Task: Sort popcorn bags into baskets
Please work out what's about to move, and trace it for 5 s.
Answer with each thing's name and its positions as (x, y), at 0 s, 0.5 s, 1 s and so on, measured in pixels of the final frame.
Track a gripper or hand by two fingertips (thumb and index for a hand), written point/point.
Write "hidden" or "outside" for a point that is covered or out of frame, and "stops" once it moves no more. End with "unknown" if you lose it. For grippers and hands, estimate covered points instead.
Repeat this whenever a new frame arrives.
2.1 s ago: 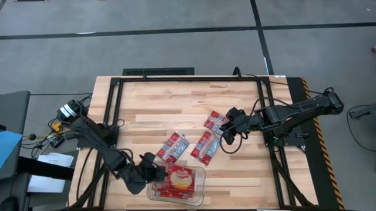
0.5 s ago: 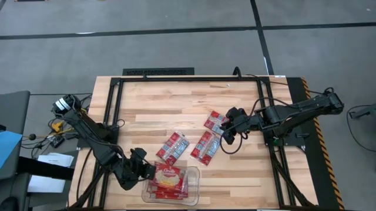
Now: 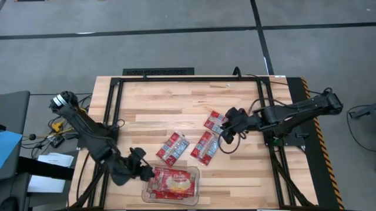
red popcorn bag: (220, 124) (220, 124) (194, 124) (191, 124) (188, 124) (186, 123) (186, 123) (187, 124) (188, 125) (184, 116) (179, 108)
red popcorn bag: (206, 148) (206, 148) (197, 154) stops
robot's left gripper: (150, 175)/(155, 176) (149, 143)/(153, 144) (148, 128)/(153, 129) (155, 114)/(160, 114) (160, 117)/(165, 116) (167, 119)/(171, 118) (166, 119)/(171, 118) (174, 120)/(178, 118) (179, 122)/(179, 122) (181, 120)/(181, 120) (164, 106)/(164, 106)
robot's right gripper: (220, 128)/(222, 125) (238, 127)/(242, 125) (207, 130)/(209, 127) (198, 127)/(200, 124) (204, 125)/(205, 124) (197, 124)/(198, 122) (198, 127)/(199, 126) (198, 127)/(199, 125) (199, 127)/(200, 125) (206, 116)/(207, 114) (201, 117)/(203, 108)

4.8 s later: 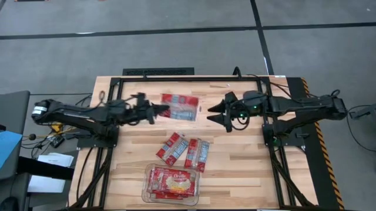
red popcorn bag: (179, 107) (178, 108) (177, 110) (176, 108) (179, 111) (181, 109) (183, 111) (186, 113) (183, 115) (176, 116) (175, 115)
robot's left gripper: (170, 106)/(170, 106) (165, 110)/(165, 110) (164, 109)/(164, 109) (165, 108)/(165, 108) (168, 109)/(168, 110) (168, 109)/(168, 110) (167, 107)/(164, 102) (169, 108)/(165, 100) (170, 113)/(166, 105) (170, 118)/(166, 109) (169, 117)/(167, 113)
robot's right gripper: (207, 118)/(208, 111) (192, 116)/(194, 107) (193, 114)/(196, 105) (191, 113)/(193, 105) (188, 114)/(189, 108) (191, 110)/(191, 110) (205, 105)/(205, 105) (203, 111)/(203, 111) (194, 115)/(194, 114) (186, 117)/(185, 116) (185, 115)/(184, 114)

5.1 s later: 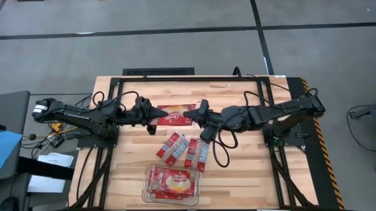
red popcorn bag: (175, 115) (172, 112) (166, 132) (163, 153) (162, 164) (161, 175) (161, 180) (160, 179) (163, 177) stops
robot's left gripper: (168, 115)/(167, 113) (168, 112)/(168, 112) (160, 131)/(160, 131) (156, 163)/(156, 163) (153, 175)/(153, 175) (155, 180)/(155, 180) (158, 179)/(159, 178) (154, 183)/(157, 182) (152, 173)/(158, 172) (148, 176)/(155, 174) (143, 167)/(150, 164)
robot's right gripper: (184, 115)/(184, 114) (186, 118)/(185, 111) (211, 130)/(216, 116) (221, 142)/(227, 127) (221, 142)/(227, 127) (221, 141)/(227, 126) (220, 142)/(226, 127) (220, 143)/(226, 128) (220, 143)/(226, 128) (220, 141)/(226, 127) (216, 139)/(222, 125)

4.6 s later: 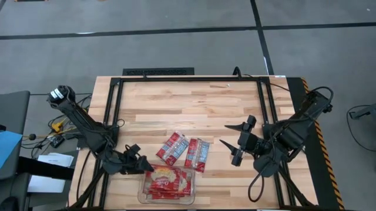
red popcorn bag: (173, 148) (173, 148) (173, 148) (173, 148) (173, 148) (175, 145) (178, 138) (178, 137) (180, 136) (181, 135) (181, 130)
robot's left gripper: (147, 173)/(154, 171) (143, 161)/(149, 158) (147, 139)/(153, 138) (150, 138)/(158, 139) (154, 141)/(159, 141) (157, 137)/(159, 137) (153, 132)/(161, 131) (159, 133)/(166, 131) (171, 134)/(177, 133) (172, 130)/(173, 130) (176, 128)/(176, 128)
robot's right gripper: (220, 140)/(225, 126) (212, 137)/(218, 125) (212, 148)/(219, 141) (198, 156)/(202, 147) (185, 145)/(185, 143) (182, 143)/(182, 143) (183, 128)/(183, 128) (181, 127)/(182, 127) (181, 126)/(181, 126) (180, 126)/(180, 126) (190, 118)/(190, 115)

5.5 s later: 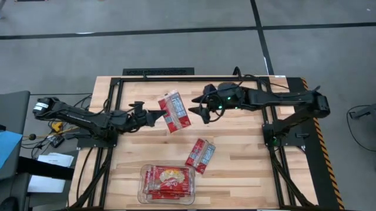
red popcorn bag: (174, 112) (174, 112) (175, 112) (188, 103) (188, 106) (181, 105) (180, 105) (180, 106) (180, 106) (182, 105) (184, 104)
robot's left gripper: (166, 111)/(166, 111) (165, 111)/(165, 111) (167, 112)/(167, 112) (167, 111)/(167, 108) (167, 106)/(164, 99) (169, 110)/(168, 103) (176, 112)/(176, 107) (176, 107)/(176, 107) (176, 108)/(176, 108) (181, 124)/(181, 124) (180, 109)/(180, 109)
robot's right gripper: (189, 111)/(192, 102) (180, 117)/(183, 109) (179, 118)/(179, 117) (200, 101)/(200, 100) (199, 107)/(199, 106) (189, 104)/(189, 103) (185, 106)/(185, 105) (187, 104)/(186, 101) (205, 117)/(209, 106) (224, 137)/(228, 129) (226, 136)/(229, 128)

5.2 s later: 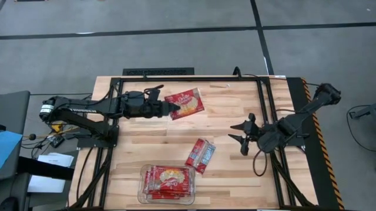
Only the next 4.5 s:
red popcorn bag: (184, 104) (183, 108) (174, 138) (159, 173) (160, 178) (165, 178) (171, 179) stops
red popcorn bag: (200, 156) (200, 156) (200, 156) (200, 156) (200, 156) (200, 156) (200, 156) (200, 156) (198, 155) (194, 148)
hand on the left: outside outside outside outside outside (344, 83)/(338, 84) (306, 57)/(302, 62) (226, 35)/(226, 42) (171, 46)/(176, 50) (118, 53)/(125, 54)
robot's left gripper: (180, 107)/(180, 107) (179, 102)/(179, 102) (171, 139)/(171, 140) (154, 172)/(154, 172) (156, 182)/(156, 182) (156, 179)/(160, 182) (155, 172)/(162, 177) (144, 157)/(152, 160) (143, 151)/(152, 153) (150, 133)/(159, 136)
robot's right gripper: (228, 134)/(230, 127) (233, 127)/(234, 120) (232, 124)/(233, 117) (225, 122)/(227, 117) (220, 126)/(222, 122) (220, 126)/(222, 121) (215, 132)/(218, 127) (212, 144)/(214, 141) (208, 152)/(208, 152) (192, 132)/(192, 130)

